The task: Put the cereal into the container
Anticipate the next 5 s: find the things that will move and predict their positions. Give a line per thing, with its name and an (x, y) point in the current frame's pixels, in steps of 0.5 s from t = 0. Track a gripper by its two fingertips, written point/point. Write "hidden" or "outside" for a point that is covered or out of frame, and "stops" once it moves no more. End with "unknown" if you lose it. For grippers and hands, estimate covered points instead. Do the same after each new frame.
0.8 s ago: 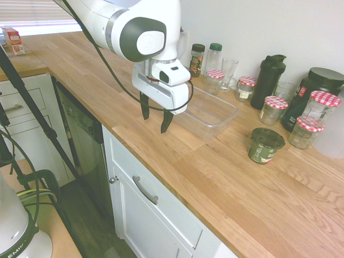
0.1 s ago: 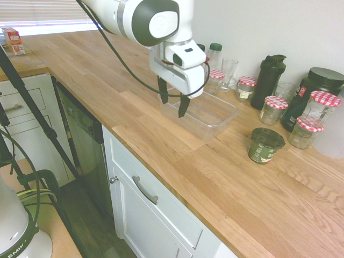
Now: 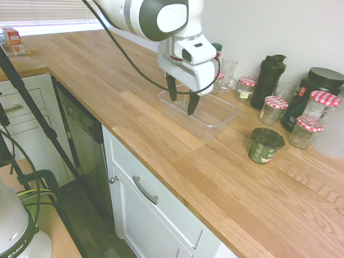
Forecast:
green cereal cup: (265, 146) (265, 146) (265, 146) (265, 146) (265, 146) (266, 145) (267, 140) (269, 128) (242, 84) (220, 92) (198, 100)
gripper: (191, 113)/(175, 100) (237, 127)/(220, 111) (259, 155)/(242, 136) (258, 164)/(243, 145) (263, 165)/(249, 146) (269, 158)/(254, 140) (270, 156)/(255, 138) (274, 138)/(261, 123) (235, 88)/(222, 78) (197, 97)/(186, 88) (196, 107)/(185, 98)

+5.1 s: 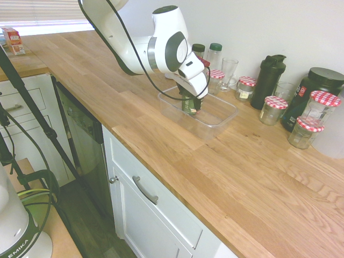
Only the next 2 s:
gripper: (197, 107)/(187, 98) (198, 109)/(188, 100) (199, 109)/(187, 99) (198, 113)/(186, 103) (193, 114)/(180, 104)

